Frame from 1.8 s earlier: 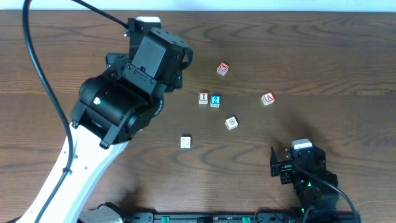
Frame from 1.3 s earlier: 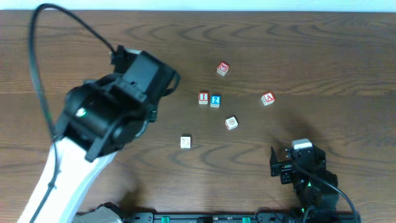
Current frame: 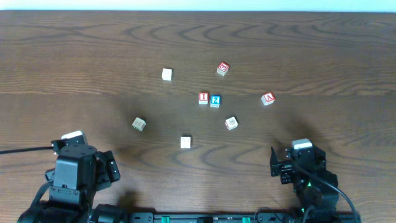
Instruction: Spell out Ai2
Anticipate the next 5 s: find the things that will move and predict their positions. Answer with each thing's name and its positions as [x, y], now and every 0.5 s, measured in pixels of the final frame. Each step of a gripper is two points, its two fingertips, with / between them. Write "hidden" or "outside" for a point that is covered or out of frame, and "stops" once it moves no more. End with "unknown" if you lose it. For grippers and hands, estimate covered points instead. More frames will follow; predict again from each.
robot's right gripper: [273, 148]/[306, 142] [273, 148]/[306, 142] [260, 140]/[289, 130] [278, 114]/[308, 109] [269, 58]/[299, 59] [260, 39]/[289, 43] [255, 55]/[283, 58] [255, 84]/[283, 84] [257, 98]/[282, 96] [261, 100]/[276, 98] [264, 100]/[273, 99]

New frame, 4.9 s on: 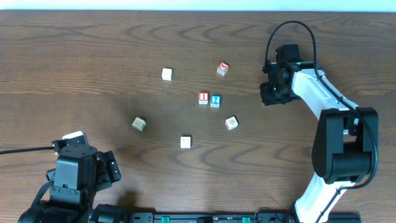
robot's right gripper: [264, 100]/[274, 99] [265, 99]/[272, 98] [251, 74]/[258, 73] [188, 76]/[195, 74] [185, 87]/[191, 86] [186, 96]/[192, 95] [188, 98]/[195, 98] stops

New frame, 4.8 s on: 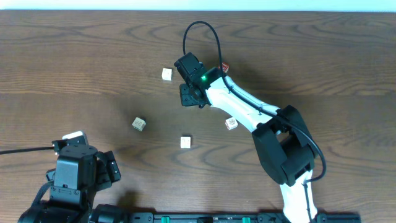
robot's right gripper: [188, 98]/[197, 97] [190, 92]/[192, 92] [184, 93]/[184, 93] [180, 99]/[180, 99] [180, 100]/[180, 100] [182, 101]/[182, 101] [183, 100]/[183, 100] [184, 99]/[184, 99] [186, 97]/[186, 97] stops

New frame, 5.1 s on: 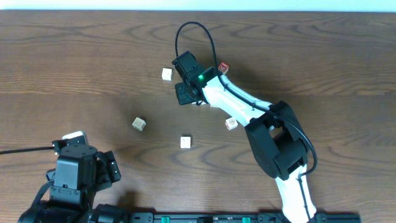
robot's right gripper: [187, 95]/[187, 95] [188, 94]/[188, 94] [192, 81]/[192, 81] [213, 82]/[213, 82] [228, 88]/[228, 88] [232, 85]/[232, 85] [235, 97]/[235, 97] [225, 102]/[225, 102] [221, 104]/[221, 104] [219, 101]/[219, 101] [218, 91]/[218, 91]

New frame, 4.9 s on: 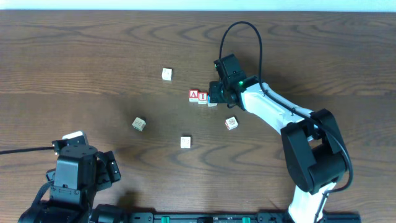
robot's right gripper: [218, 93]/[218, 93] [221, 95]/[221, 95] [217, 99]/[217, 99] [218, 94]/[218, 94] [203, 74]/[203, 74] [188, 88]/[188, 88] [189, 87]/[189, 87] [194, 86]/[194, 86] [196, 88]/[196, 88] [198, 85]/[198, 85] [220, 81]/[220, 81]

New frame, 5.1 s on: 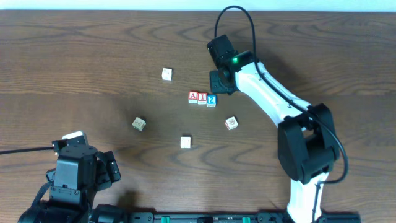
robot's right gripper: [223, 86]/[223, 86] [219, 104]/[219, 104] [214, 114]/[214, 114] [212, 115]/[212, 115] [210, 116]/[210, 116] [213, 112]/[213, 112] [214, 108]/[214, 108] [213, 108]/[213, 108] [211, 106]/[211, 106] [210, 105]/[210, 105] [214, 97]/[214, 97]

